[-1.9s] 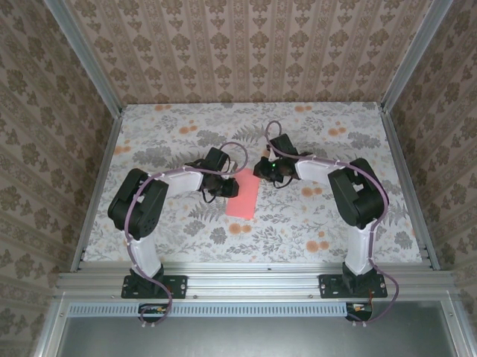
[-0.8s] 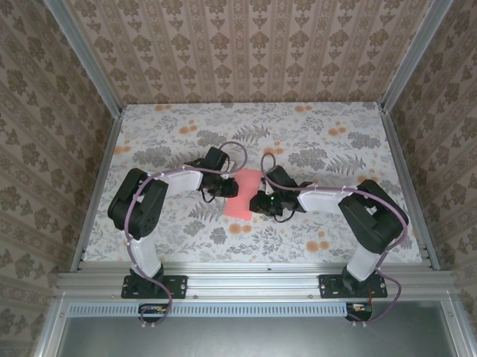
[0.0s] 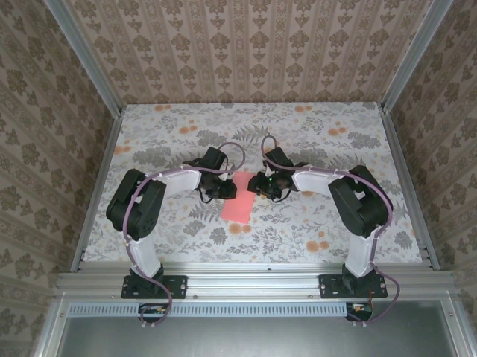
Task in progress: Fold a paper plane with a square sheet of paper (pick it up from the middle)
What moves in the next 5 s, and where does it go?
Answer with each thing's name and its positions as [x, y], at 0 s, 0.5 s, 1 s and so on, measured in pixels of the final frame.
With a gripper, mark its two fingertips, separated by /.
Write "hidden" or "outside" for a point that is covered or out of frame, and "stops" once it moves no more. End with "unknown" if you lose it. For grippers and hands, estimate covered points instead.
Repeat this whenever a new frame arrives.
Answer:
pink folded paper: [239, 197] [239, 197] [238, 198] [238, 194] [238, 177] [238, 160] [238, 157] [238, 153] [238, 153] [238, 153] [237, 158]
robot's left gripper: [228, 196]/[233, 197] [228, 196]/[233, 197] [229, 196]/[233, 197] [221, 195]/[231, 194] [208, 181]/[222, 178] [211, 179]/[223, 173] [213, 178]/[224, 172] [214, 179]/[224, 173] [214, 178]/[225, 173] [216, 174]/[224, 170] [218, 175]/[220, 174]
robot's right gripper: [250, 190]/[258, 193] [248, 187]/[256, 190] [244, 189]/[251, 192] [246, 189]/[247, 189] [244, 166]/[244, 166] [248, 149]/[249, 150] [248, 145]/[248, 146] stops

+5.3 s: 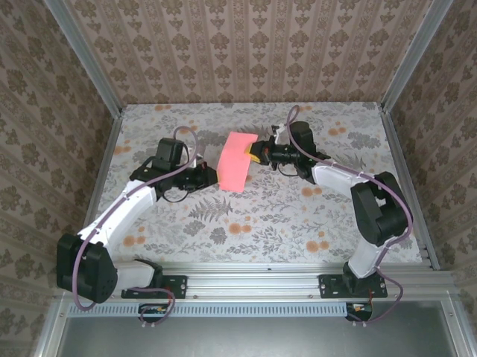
pink folded paper: [236, 161] [237, 181] [240, 189] [243, 193] [246, 195] [248, 194] stops
robot's left gripper: [218, 179]/[219, 179] [222, 200]/[222, 200] [229, 207]/[229, 207] [231, 211]/[231, 211] [233, 212]/[233, 212] [240, 205]/[240, 205] [246, 201]/[247, 201] [253, 198]/[253, 198] stops
robot's right gripper: [245, 152]/[245, 152] [245, 171]/[246, 172] [251, 186]/[255, 190] [263, 186]/[273, 190] [258, 184]/[261, 185] [257, 188]/[259, 189] stops

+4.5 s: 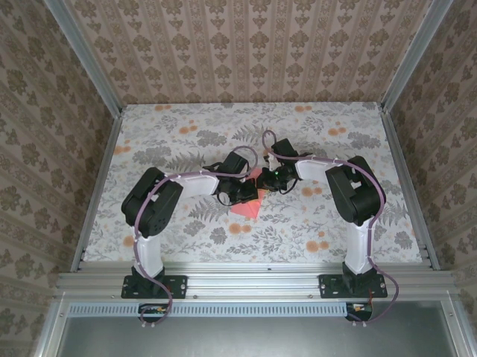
robot's right gripper: [257, 188]/[259, 189] [257, 188]/[259, 189] [256, 188]/[258, 188] [256, 187]/[259, 188] [261, 183]/[264, 184] [272, 188]/[274, 190] [267, 191]/[268, 192] [259, 193]/[260, 194] stops

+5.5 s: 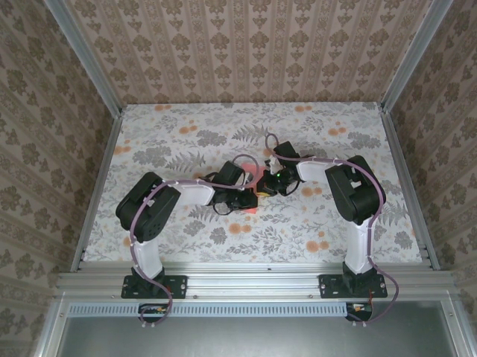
robot's left gripper: [256, 206]/[257, 206] [257, 211]/[258, 211] [258, 220]/[259, 220] [256, 203]/[258, 203] [250, 196]/[252, 196] [248, 192]/[249, 192] [247, 191]/[248, 191] [249, 190]/[250, 190] [249, 190]/[250, 189] [248, 189]/[250, 189] [245, 187]/[246, 187]
robot's right gripper: [256, 193]/[257, 194] [256, 193]/[257, 194] [257, 194]/[257, 194] [257, 194]/[257, 194] [256, 194]/[257, 194] [256, 193]/[257, 194] [255, 193]/[257, 194] [253, 199]/[255, 200] [251, 209]/[253, 209] stops

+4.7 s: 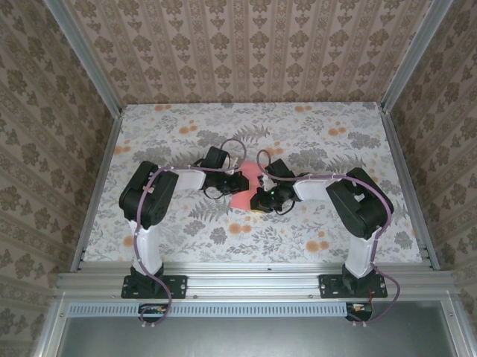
robot's left gripper: [247, 188]/[249, 188] [245, 187]/[246, 187] [245, 186]/[246, 186] [245, 186]/[246, 186] [242, 184]/[243, 183] [236, 178]/[237, 178] [233, 172]/[237, 170] [243, 186]/[248, 185] [243, 193]/[248, 192] [244, 192]/[250, 191] [234, 183]/[244, 180]
robot's right gripper: [251, 210]/[252, 210] [250, 209]/[252, 210] [242, 194]/[243, 194] [245, 202]/[247, 202] [246, 203]/[247, 203] [248, 205]/[249, 205] [250, 201]/[256, 203] [260, 193]/[266, 196] [259, 190]/[266, 193] [254, 192]/[258, 194] [253, 189]/[253, 190]

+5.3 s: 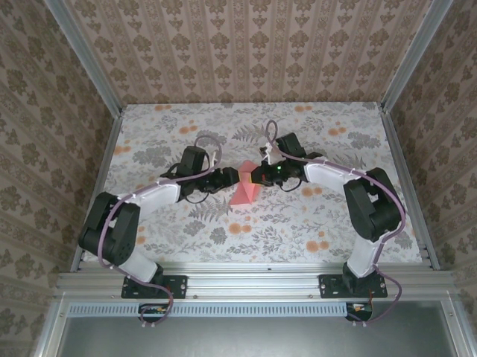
pink folded paper: [247, 183] [241, 179] [241, 177] [244, 174] [246, 172] [248, 169] [247, 168] stops
robot's left gripper: [229, 184]/[239, 179] [234, 174]/[241, 167] [239, 173]/[246, 165] [242, 169]/[248, 162] [244, 170]/[247, 165] [244, 169]/[245, 168] [244, 168]/[244, 168] [244, 167]/[245, 167] [245, 165]/[245, 164] [245, 164]/[245, 163] [242, 169]/[243, 168]
robot's right gripper: [249, 181]/[249, 181] [246, 175]/[246, 175] [246, 173]/[246, 173] [249, 172]/[249, 172] [250, 172]/[251, 172] [251, 171]/[252, 172] [255, 170]/[260, 176] [251, 172]/[255, 180] [248, 172]/[251, 179] stops

